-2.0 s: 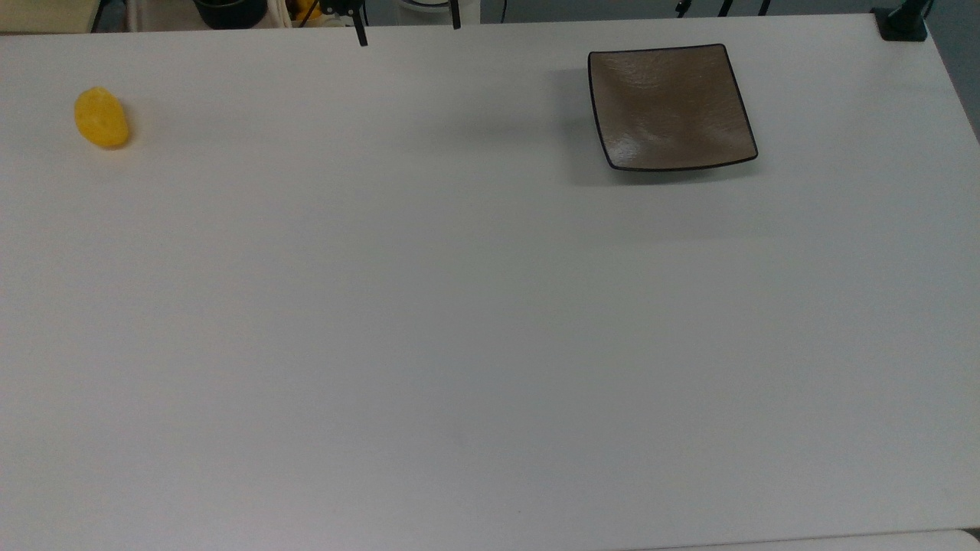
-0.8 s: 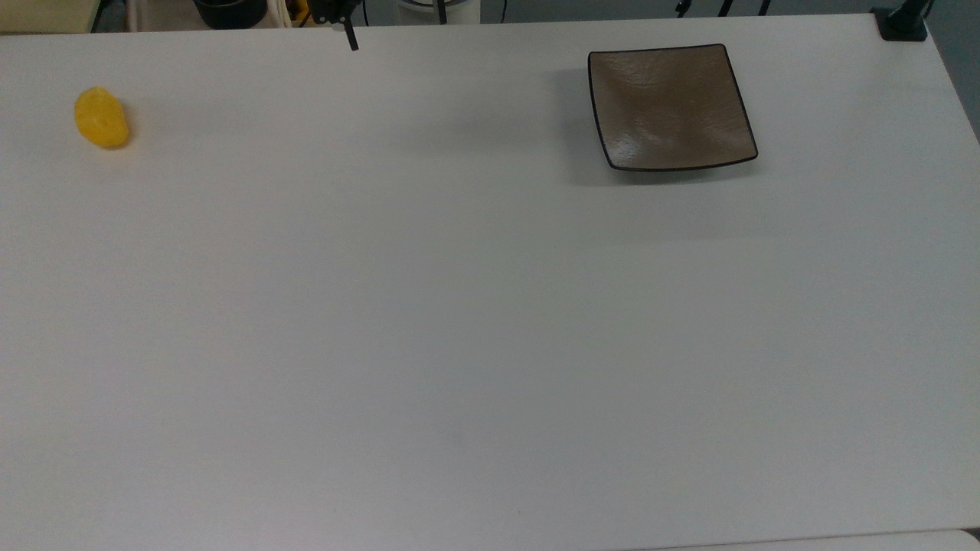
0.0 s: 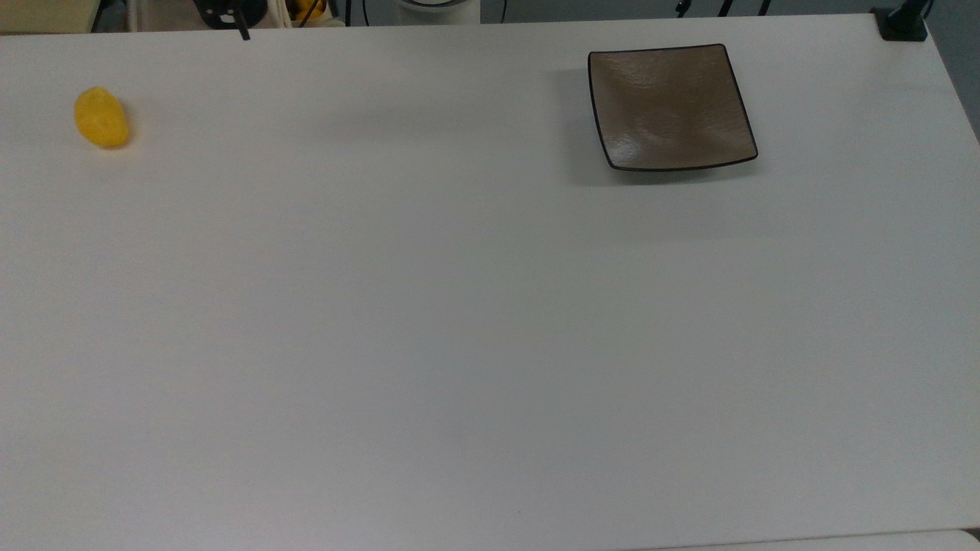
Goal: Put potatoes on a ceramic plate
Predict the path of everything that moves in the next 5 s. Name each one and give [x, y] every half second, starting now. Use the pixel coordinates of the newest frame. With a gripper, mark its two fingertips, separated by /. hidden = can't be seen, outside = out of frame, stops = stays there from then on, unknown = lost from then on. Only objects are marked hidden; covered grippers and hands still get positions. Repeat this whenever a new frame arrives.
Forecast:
yellow potato: [103, 118] [103, 118] [103, 118] [103, 118] [103, 118] [103, 118] [104, 118] [108, 115] [101, 101] [123, 52] [213, 22]
gripper: [250, 36]/[329, 16] [122, 40]/[205, 33] [51, 52]/[131, 46] [46, 93]/[121, 85] [58, 111]/[128, 102] [66, 120]/[132, 109] [74, 125]/[135, 114] [83, 125]/[126, 117] [76, 110]/[121, 103] [92, 62]/[142, 54] [183, 30]/[234, 18]

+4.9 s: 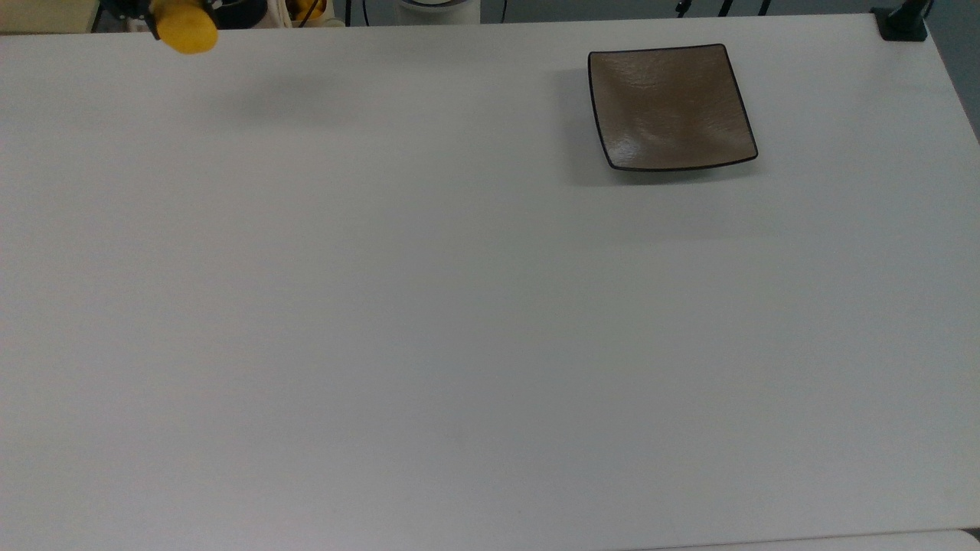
yellow potato: [184, 23] [324, 17] [466, 18] [585, 25] [662, 59] [682, 100] [678, 116] stops
gripper: [162, 36]/[212, 25] [306, 29]/[356, 16] [448, 25]/[498, 13] [572, 16]/[619, 7] [642, 72]/[686, 65] [661, 114]/[702, 109] [649, 121]/[708, 114] [629, 114]/[692, 110] [529, 62]/[602, 72] [415, 40]/[493, 56] [356, 44]/[439, 48]

